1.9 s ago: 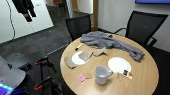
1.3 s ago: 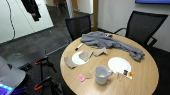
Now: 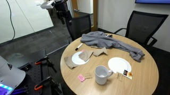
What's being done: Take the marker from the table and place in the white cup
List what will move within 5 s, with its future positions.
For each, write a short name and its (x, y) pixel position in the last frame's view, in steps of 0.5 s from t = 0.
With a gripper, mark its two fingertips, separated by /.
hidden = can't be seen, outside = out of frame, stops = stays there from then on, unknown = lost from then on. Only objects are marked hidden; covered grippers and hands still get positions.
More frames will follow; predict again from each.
white marker with black cap: (79, 47) (79, 47) (79, 47) (79, 47) (79, 47) (79, 47) (79, 47) (79, 47) (79, 47) (79, 46) (79, 41)
gripper: (71, 25)/(64, 24) (77, 30)/(71, 29) (80, 33)/(74, 32) (81, 37)/(75, 35) (81, 40)/(76, 39) (82, 43)/(77, 41) (83, 45)/(78, 43) (83, 46)/(78, 44) (82, 47)/(79, 46) (80, 47)/(79, 47) (80, 42)/(79, 41)

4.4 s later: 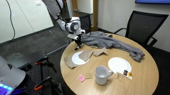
white marker with black cap: (79, 47) (79, 43) (79, 35) (77, 26) (79, 25) (82, 24) (84, 24) (90, 22) (95, 21) (94, 24) (91, 27)
gripper: (80, 47)/(79, 47) (80, 43)/(79, 43) (80, 35)/(79, 35) (78, 27)/(77, 26) (77, 25)/(76, 24) (78, 25)/(77, 25) (85, 24)/(85, 24) (93, 23)/(93, 23) (94, 24)/(96, 23) (92, 27)/(95, 26) (90, 31)/(93, 30)

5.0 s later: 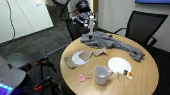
white marker with black cap: (91, 27) (94, 34) (98, 43) (101, 53) (102, 59) (104, 62) (105, 64) (104, 68) (102, 75) stops
gripper: (90, 31)/(93, 30) (92, 37)/(96, 37) (96, 46)/(100, 45) (99, 55)/(102, 55) (100, 62)/(104, 62) (102, 64)/(106, 64) (104, 65)/(107, 65) (103, 68)/(106, 68) (99, 69)/(108, 69) (98, 66)/(111, 66) (98, 48)/(113, 47)

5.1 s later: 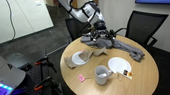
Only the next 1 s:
gripper: (98, 45)/(113, 44) (93, 29)/(111, 26) (87, 21)/(105, 18)

